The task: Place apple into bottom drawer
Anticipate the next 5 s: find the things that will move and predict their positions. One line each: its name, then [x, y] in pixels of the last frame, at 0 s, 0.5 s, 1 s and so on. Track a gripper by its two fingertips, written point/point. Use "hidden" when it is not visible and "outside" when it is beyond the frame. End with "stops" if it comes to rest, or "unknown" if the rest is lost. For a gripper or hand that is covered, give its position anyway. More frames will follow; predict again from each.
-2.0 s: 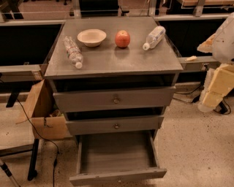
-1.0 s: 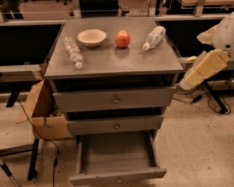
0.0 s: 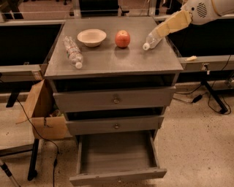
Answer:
robot gripper: [155, 34]/[159, 28] [153, 33]/[156, 28] [141, 31]/[145, 27] [129, 33]/[133, 28] [119, 36]/[124, 31] [113, 39]/[118, 34] [109, 41]/[114, 36] [107, 43]/[113, 36] [109, 42]/[118, 34] [113, 40]/[123, 34] [117, 37]/[127, 32]

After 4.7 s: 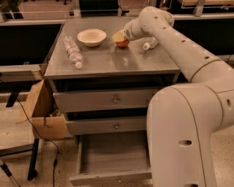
red apple: [122, 39] [126, 36] [138, 30] [154, 23] [177, 25] [197, 38] [205, 60] [203, 68] [200, 70] [203, 73] [196, 91]
robot gripper: [114, 39]/[124, 34] [118, 36]/[128, 31] [129, 30]/[138, 24] [145, 22]/[153, 15] [168, 24]/[176, 16] [190, 37]/[196, 27] [200, 61]/[204, 49] [200, 69]/[203, 57] [196, 71]/[199, 59] [197, 76]/[201, 61] [189, 95]/[197, 79]

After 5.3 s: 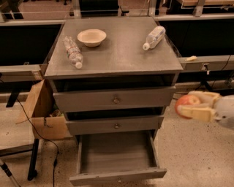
red apple: [188, 107] [158, 138] [145, 149] [140, 150] [135, 152] [123, 153] [111, 155] [105, 154] [102, 151] [107, 151] [110, 152]
robot gripper: [180, 110]/[190, 95] [151, 140]/[160, 127] [137, 151]/[147, 139] [133, 152]/[143, 141] [128, 153]/[138, 143] [116, 153]/[126, 145] [105, 155]/[114, 148] [98, 154]/[107, 147] [96, 152]/[104, 145] [101, 152]/[110, 145] [105, 152]/[113, 145]

